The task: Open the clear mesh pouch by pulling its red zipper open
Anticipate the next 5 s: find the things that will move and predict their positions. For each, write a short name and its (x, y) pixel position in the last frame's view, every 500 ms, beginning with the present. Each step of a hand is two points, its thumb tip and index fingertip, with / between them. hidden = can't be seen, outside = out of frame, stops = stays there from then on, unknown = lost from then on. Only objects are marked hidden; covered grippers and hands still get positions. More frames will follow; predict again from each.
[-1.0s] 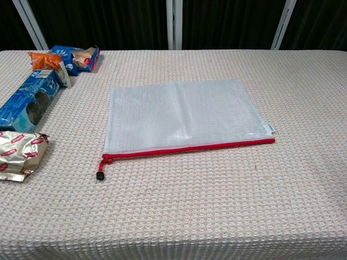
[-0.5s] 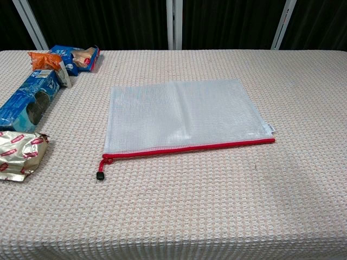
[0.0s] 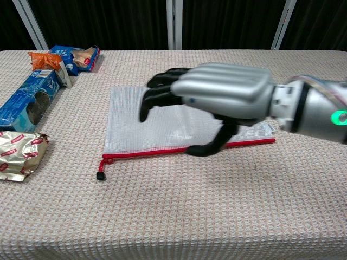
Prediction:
clear mesh pouch with red zipper: (182, 115) (182, 115) (182, 115) (182, 115) (182, 115) (182, 113) (187, 104) (189, 100) stops
left robot hand: outside outside outside outside outside outside (72, 131)/(99, 83) (103, 126)/(129, 72) (122, 114)/(145, 67) (127, 109)/(149, 71) (127, 102)/(147, 76)
right robot hand: (187, 151)/(143, 120) (122, 166)/(92, 151) (103, 170)/(87, 164) (99, 170)/(93, 168) (95, 161)/(91, 162) (103, 128)/(98, 128) (113, 93)/(108, 92) (114, 77)/(108, 76) (118, 72)/(112, 70) (120, 71)/(114, 70) (122, 75)/(117, 77)

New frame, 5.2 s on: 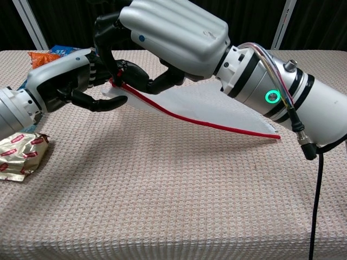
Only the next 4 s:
clear mesh pouch with red zipper: (187, 97) (181, 91) (175, 90) (169, 87) (161, 83) (156, 81) (160, 85) (166, 93) (179, 110)
left robot hand: (126, 99)/(145, 77) (118, 89)/(141, 71) (114, 83)/(137, 64) (108, 73)/(133, 57) (97, 63)/(121, 54) (85, 65)/(104, 60) (84, 79)/(102, 69) (89, 92)/(106, 78) (47, 121)/(65, 77)
right robot hand: (124, 77)/(118, 81) (136, 76)/(130, 80) (149, 76)/(143, 80) (161, 79)/(155, 82) (189, 83)/(184, 85) (247, 89)/(243, 90) (290, 99)/(286, 99) (301, 109)/(297, 108) (324, 128)/(290, 65)

